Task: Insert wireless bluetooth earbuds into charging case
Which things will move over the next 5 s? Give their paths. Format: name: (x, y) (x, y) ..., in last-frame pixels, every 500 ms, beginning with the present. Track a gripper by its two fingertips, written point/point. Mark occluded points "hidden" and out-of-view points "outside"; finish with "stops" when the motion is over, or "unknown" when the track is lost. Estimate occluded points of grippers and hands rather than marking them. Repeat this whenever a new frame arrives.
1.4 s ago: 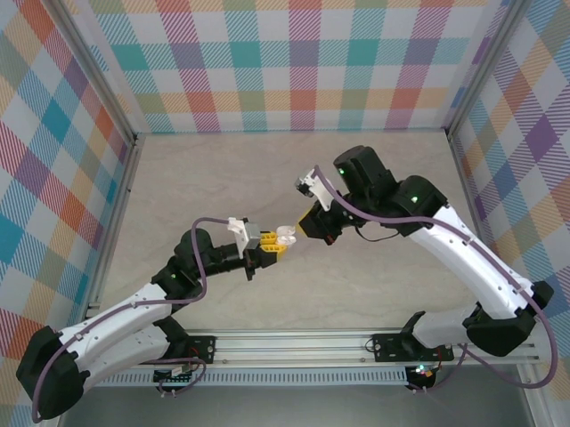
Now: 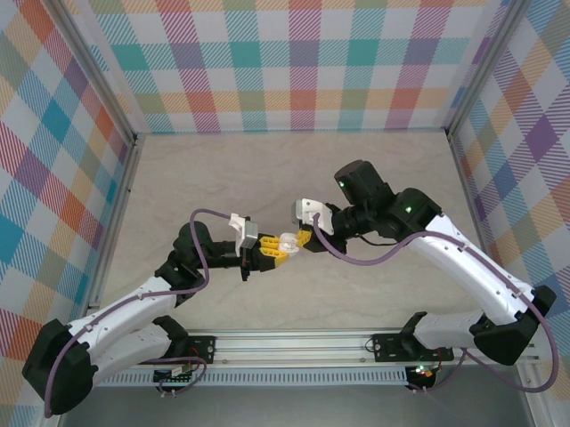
white charging case: (288, 244) (286, 241) (284, 239) (282, 237) (279, 233) (279, 230) (282, 233) (284, 234) (281, 233) (278, 234) (275, 235)
white earbud: (293, 246) (291, 244) (288, 241) (286, 238) (284, 236) (284, 232) (287, 234) (288, 236) (286, 236) (283, 237) (280, 237)
white earbud: hidden hidden hidden hidden hidden (354, 211) (354, 211) (355, 211) (356, 215) (358, 220) (357, 223)
robot's left gripper: (287, 247)/(287, 251) (287, 250)/(287, 254) (284, 246)/(285, 250) (282, 241)/(283, 245) (278, 236)/(279, 240) (278, 234)/(279, 238) (281, 236)/(282, 240) (283, 238)/(284, 241) (280, 237)/(281, 241) (277, 237)/(278, 241) (273, 239)/(275, 243)
robot's right gripper: (301, 242)/(301, 241) (298, 247)/(298, 246) (295, 249)/(294, 238) (292, 240)/(292, 225) (306, 207)/(311, 197) (339, 190)/(350, 188) (340, 200)/(349, 198) (342, 204)/(350, 202) (346, 214)/(355, 213) (351, 218)/(362, 217) (353, 224)/(364, 224)

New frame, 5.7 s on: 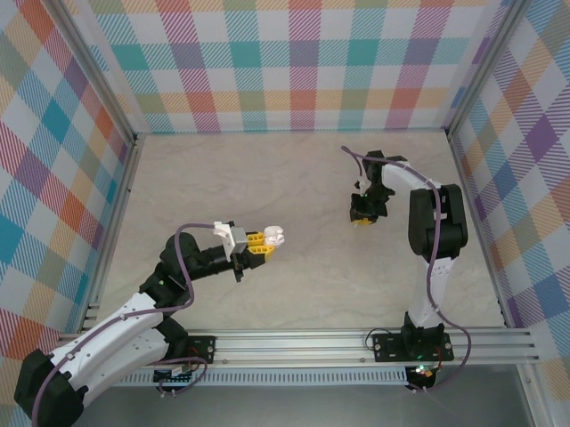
white charging case: (273, 236) (273, 236) (273, 236) (273, 236) (275, 235) (276, 232) (274, 228) (272, 224) stops
white earbud: (356, 223) (356, 222) (357, 221) (358, 219) (336, 211) (299, 205) (271, 216) stops
robot's left gripper: (272, 241)/(273, 244) (272, 241)/(273, 245) (272, 241)/(273, 245) (272, 241)/(273, 245) (272, 239)/(273, 243) (276, 236)/(278, 240) (275, 233)/(276, 237) (273, 228)/(275, 231) stops
robot's right gripper: (358, 223)/(363, 223) (358, 220)/(364, 221) (358, 222)/(362, 222) (357, 222)/(358, 222) (353, 198)/(353, 198) (298, 210)/(298, 209) (273, 219)/(273, 218) stops

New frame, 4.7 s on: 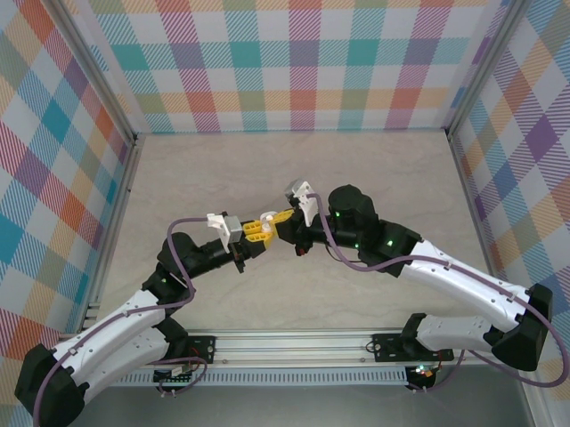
white charging case: (269, 223) (269, 224) (269, 224) (270, 224) (269, 223) (269, 222) (271, 222) (274, 223) (277, 225) (281, 226) (282, 224)
robot's left gripper: (269, 227)/(271, 230) (270, 227)/(272, 231) (269, 227)/(271, 230) (270, 228)/(271, 232) (269, 227)/(271, 231) (269, 227)/(271, 230) (269, 225)/(270, 229) (276, 230)/(277, 234) (279, 229)/(281, 234) (280, 226)/(282, 230) (282, 225)/(283, 229)
robot's right gripper: (274, 220)/(274, 220) (275, 222)/(275, 222) (273, 222)/(273, 222) (272, 225)/(275, 223) (270, 228)/(275, 223) (270, 231)/(278, 223) (285, 220)/(298, 210) (290, 192)/(301, 189) (281, 209)/(287, 206) (289, 220)/(295, 217) (296, 219)/(300, 216)

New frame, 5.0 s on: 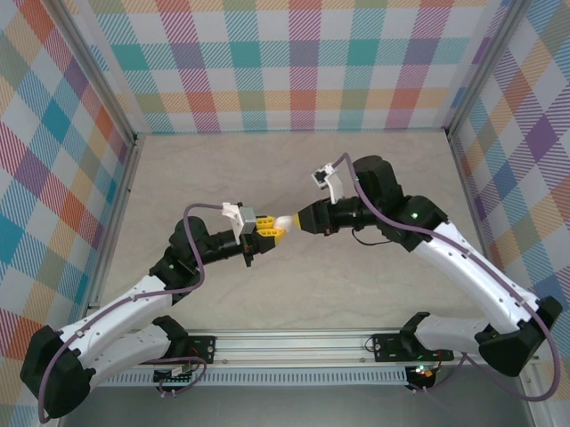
white charging case: (282, 224) (281, 225) (284, 215) (288, 213) (287, 209) (290, 214) (294, 210) (289, 204) (286, 204) (297, 197) (296, 212)
robot's left gripper: (282, 225)/(283, 229) (283, 226)/(284, 230) (282, 217)/(284, 220) (288, 218)/(290, 220) (287, 213)/(289, 215) (290, 217)/(291, 218) (295, 212)/(297, 214) (291, 206)/(294, 208) (285, 204)/(292, 210) (253, 210)/(279, 227) (212, 237)/(245, 244)
robot's right gripper: (296, 218)/(301, 215) (281, 217)/(287, 213) (292, 217)/(312, 209) (290, 223)/(313, 223) (292, 214)/(312, 219) (294, 198)/(311, 209) (286, 196)/(299, 213) (284, 193)/(291, 206) (281, 193)/(287, 204) (290, 187)/(300, 194) (287, 228)/(301, 230)

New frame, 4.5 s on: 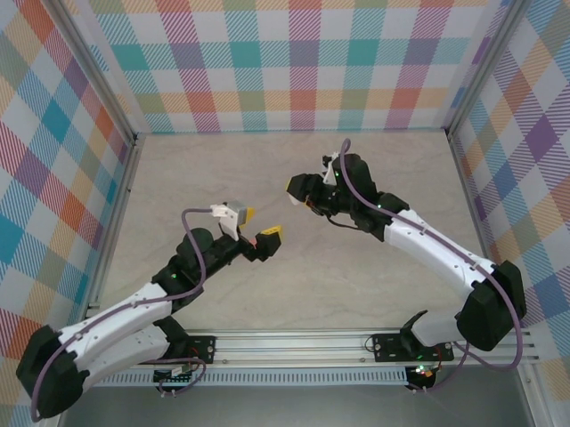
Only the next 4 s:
white charging case: (297, 197) (296, 212) (296, 228) (293, 242) stops
robot's left gripper: (254, 210)/(280, 227) (213, 237)/(245, 244) (203, 241)/(236, 245) (199, 243)/(232, 246) (196, 238)/(230, 243) (198, 206)/(232, 214) (195, 210)/(226, 215) (192, 208)/(222, 212) (185, 208)/(214, 209)
robot's right gripper: (290, 187)/(300, 194) (287, 227)/(301, 230) (289, 236)/(302, 236) (287, 243)/(303, 240) (287, 236)/(310, 231) (331, 207)/(363, 199) (385, 225)/(417, 225) (383, 210)/(415, 211) (385, 202)/(416, 204)

